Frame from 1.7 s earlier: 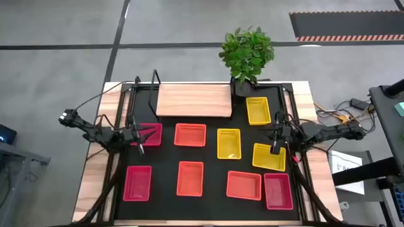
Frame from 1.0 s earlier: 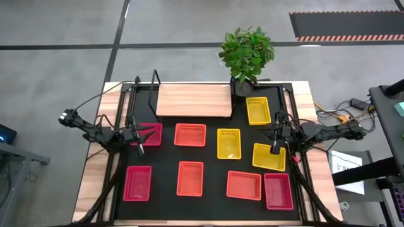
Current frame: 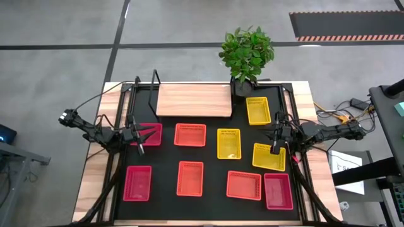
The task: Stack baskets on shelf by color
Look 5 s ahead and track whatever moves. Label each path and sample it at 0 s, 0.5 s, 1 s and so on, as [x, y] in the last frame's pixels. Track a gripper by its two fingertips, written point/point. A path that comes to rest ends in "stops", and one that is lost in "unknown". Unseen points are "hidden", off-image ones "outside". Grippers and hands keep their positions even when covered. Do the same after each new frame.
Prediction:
right gripper: [259, 129]/[262, 134] [259, 129]/[262, 134] [259, 129]/[262, 134] [259, 129]/[262, 134] [259, 129]/[262, 134] [259, 129]/[262, 134] [259, 129]/[262, 134] [259, 128]/[261, 131] [258, 125]/[260, 128] [258, 123]/[259, 125] [251, 128]/[252, 130]

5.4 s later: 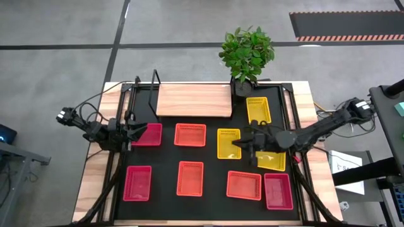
pink plastic basket: [146, 134] [146, 134] [146, 134] [146, 134] [146, 134] [146, 134] [146, 134] [145, 133] [143, 139] [161, 123] [183, 97]
left gripper: [148, 124]/[148, 127] [148, 124]/[148, 128] [141, 125]/[140, 129] [127, 128]/[126, 132] stops
right gripper: [232, 141]/[232, 143] [215, 140]/[210, 151] [193, 145]/[192, 154] [173, 139]/[174, 151] [163, 136]/[164, 148] [157, 135]/[159, 143] [157, 137]/[160, 139] [157, 138]/[159, 139] [155, 139]/[157, 140] [172, 124]/[174, 126] [191, 106]/[189, 107]

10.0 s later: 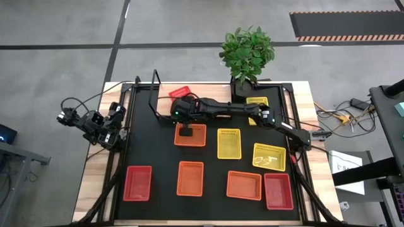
pink plastic basket: [183, 101] [183, 99] [182, 99] [178, 100] [172, 99] [168, 98] stops
right gripper: [191, 101]/[189, 103] [191, 99]/[189, 102] [191, 98]/[189, 101] [187, 99]/[185, 101] [181, 99]/[179, 101] [178, 98]/[176, 100] [176, 98]/[174, 100] [176, 99]/[174, 101] [176, 100]/[174, 102] [177, 99]/[174, 103] [182, 105]/[177, 110]

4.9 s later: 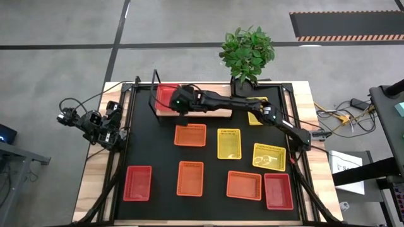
orange plastic basket: [190, 135] [190, 135] [190, 135] [190, 133] [191, 123] [192, 114] [194, 101] [194, 94] stops
right gripper: [179, 100]/[174, 105] [195, 125]/[189, 131] [206, 135]/[199, 140] [205, 132]/[200, 136] [204, 125]/[200, 128] [203, 118]/[200, 120] [202, 106]/[200, 108] [203, 99]/[201, 101] stops

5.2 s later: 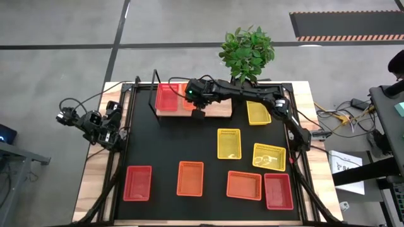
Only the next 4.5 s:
right gripper: [203, 98]/[201, 100] [202, 99]/[200, 101] [203, 99]/[201, 101] [204, 99]/[200, 102] [205, 100]/[199, 104] [204, 111]/[198, 117] [205, 135]/[201, 144] [211, 154]/[211, 165] [221, 159]/[222, 170] [227, 156]/[229, 166]

